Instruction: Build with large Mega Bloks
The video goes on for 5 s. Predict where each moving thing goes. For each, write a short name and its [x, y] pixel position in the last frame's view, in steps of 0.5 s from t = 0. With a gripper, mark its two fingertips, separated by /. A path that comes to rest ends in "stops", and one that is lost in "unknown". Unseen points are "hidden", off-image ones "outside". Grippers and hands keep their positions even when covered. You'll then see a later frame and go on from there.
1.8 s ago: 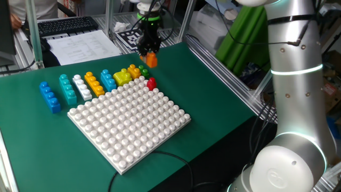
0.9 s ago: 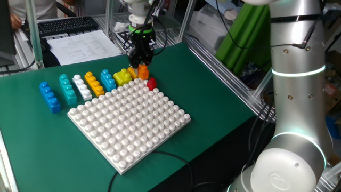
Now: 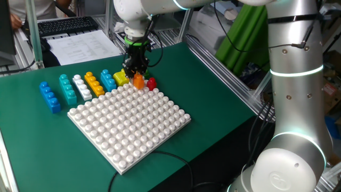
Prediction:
orange block: [136, 80] [136, 81] [136, 81] [136, 82] [138, 83] [139, 85] [139, 86] [137, 87] stops
gripper: [133, 84]/[138, 82] [132, 86]/[137, 84] [132, 86]/[137, 84] [133, 85]/[138, 83] [135, 88]/[140, 86] [136, 89]/[140, 87] [136, 89]/[140, 87] [134, 90]/[142, 86] stops

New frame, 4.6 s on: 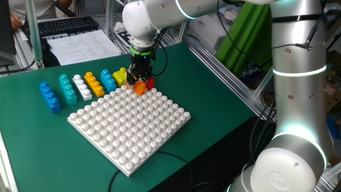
white studded baseplate: [131, 123] [131, 123] [131, 123] [130, 123] [128, 123] [126, 122] [124, 122] stops
gripper: [133, 90]/[144, 86] [133, 89]/[144, 86] [132, 88]/[143, 85] [132, 88]/[143, 86] [134, 88]/[141, 86] [135, 88]/[141, 86] [135, 88]/[141, 87] [135, 89]/[141, 87] [135, 89]/[140, 87] [133, 89]/[142, 86] [129, 83]/[145, 79]

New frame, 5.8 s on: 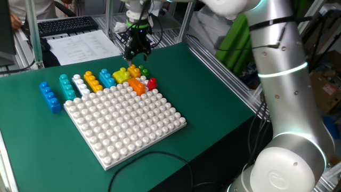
green block: [144, 71] [144, 71] [144, 71] [144, 71] [144, 71] [144, 71] [144, 71] [144, 69] [144, 65] [142, 62] [137, 63]
gripper: [132, 65]/[145, 61] [139, 66]/[151, 61] [140, 67]/[151, 62] [141, 70]/[152, 65] [140, 72]/[151, 67] [139, 74]/[150, 69] [140, 76]/[147, 73] [141, 73]/[146, 72] [142, 67]/[146, 66] [139, 65]/[144, 64] [133, 65]/[138, 64]

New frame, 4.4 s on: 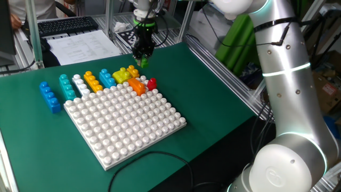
green block: [143, 62] [138, 63] [134, 65] [131, 71] [129, 73] [127, 75] [127, 75] [127, 75] [128, 75] [127, 76] [124, 78]
gripper: [140, 66]/[145, 64] [135, 65]/[140, 63] [131, 69]/[137, 68] [128, 76]/[133, 74] [126, 80]/[131, 79] [124, 79]/[130, 78] [125, 80]/[130, 79] [124, 80]/[130, 78] [125, 80]/[130, 78] [124, 79]/[130, 79] [121, 81]/[127, 80]

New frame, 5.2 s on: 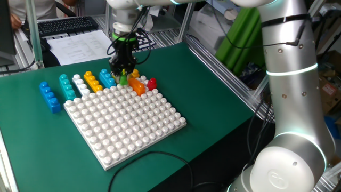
green block: [123, 79] [120, 82] [121, 83] [123, 85] [123, 86] stops
gripper: [118, 84]/[124, 83] [118, 87]/[124, 85] [118, 87]/[123, 85] [119, 89]/[125, 88] stops

